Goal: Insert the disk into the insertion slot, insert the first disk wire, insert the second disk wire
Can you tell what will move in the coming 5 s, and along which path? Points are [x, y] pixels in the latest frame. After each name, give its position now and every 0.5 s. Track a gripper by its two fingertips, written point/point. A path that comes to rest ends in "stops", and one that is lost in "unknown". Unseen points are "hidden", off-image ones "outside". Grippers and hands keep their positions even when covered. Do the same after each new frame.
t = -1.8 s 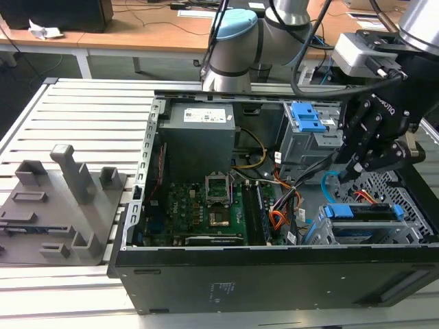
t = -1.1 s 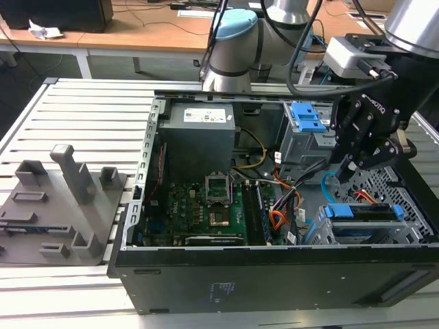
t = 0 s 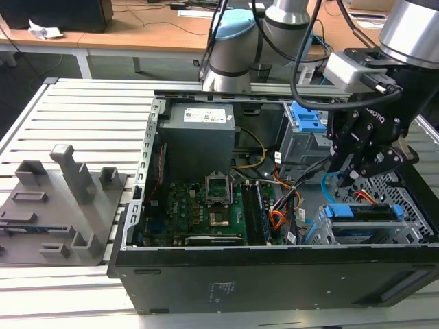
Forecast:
blue SATA data cable: [330, 186] [329, 186] [330, 188] [332, 191] [334, 192] [337, 192] [338, 192] [336, 191] [334, 191] stops
gripper: [336, 172]/[346, 185] [338, 175]/[345, 183] [340, 178]/[343, 182] [348, 194]/[352, 199] [358, 202]/[362, 208] [360, 202]/[365, 208] [357, 197]/[368, 210] [354, 190]/[365, 203] [351, 186]/[361, 198] [345, 186]/[355, 199] [345, 189]/[355, 201]

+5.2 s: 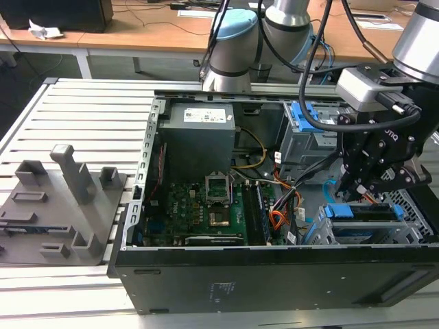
blue SATA data cable: [331, 190] [331, 190] [331, 189] [332, 188] [332, 188] [336, 188] [344, 186] [344, 188] stops
gripper: [346, 190]/[353, 199] [348, 193]/[351, 197] [349, 193]/[351, 196] [348, 192]/[350, 196] [348, 192]/[350, 196] [354, 192]/[356, 196] [369, 192]/[372, 196] [367, 197]/[369, 201] [368, 199]/[370, 202] [369, 202]/[371, 205] [372, 204]/[374, 207]

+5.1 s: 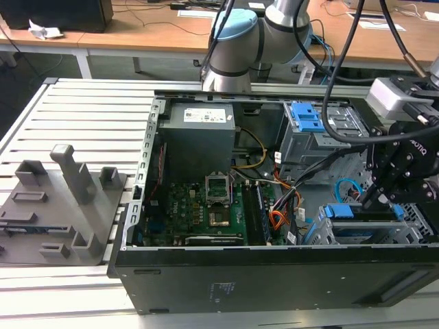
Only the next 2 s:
gripper: [372, 204]/[374, 207] [372, 206]/[374, 209] [371, 206]/[374, 210] [376, 195]/[382, 204] [388, 185]/[389, 186]

